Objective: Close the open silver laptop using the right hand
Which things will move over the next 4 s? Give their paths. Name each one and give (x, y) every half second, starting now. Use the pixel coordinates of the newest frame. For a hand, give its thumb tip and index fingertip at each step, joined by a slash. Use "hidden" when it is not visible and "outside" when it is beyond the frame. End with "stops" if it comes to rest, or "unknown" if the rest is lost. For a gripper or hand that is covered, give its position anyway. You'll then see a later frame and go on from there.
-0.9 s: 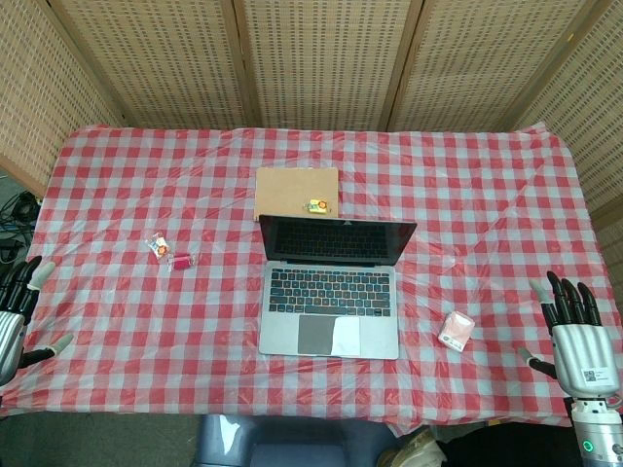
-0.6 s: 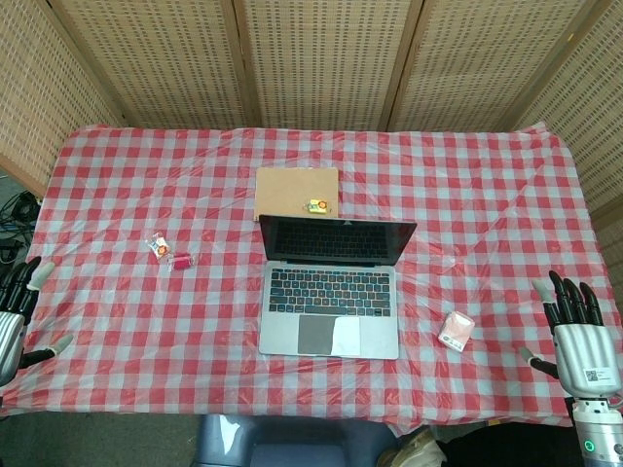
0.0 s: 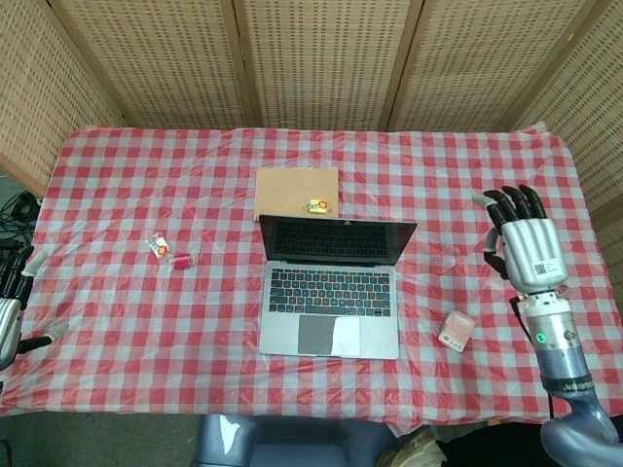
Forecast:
silver laptop: (332, 286) (332, 286) (332, 288) (330, 302) (329, 309) stops
left robot hand: (67, 325)/(46, 252) (64, 320)/(41, 247) (60, 317)/(36, 243) (65, 318)/(41, 245) (67, 319)/(44, 246) (66, 319)/(43, 247) (65, 320)/(42, 247) (66, 322)/(44, 250) (67, 326)/(45, 255)
right robot hand: (493, 231)/(474, 197) (387, 213)/(368, 197) (354, 229)/(344, 213) (347, 260)/(330, 256) (344, 289)/(325, 292) (348, 311)/(335, 315) (359, 305)/(347, 302) (413, 295)/(403, 261) (484, 313)/(486, 247)

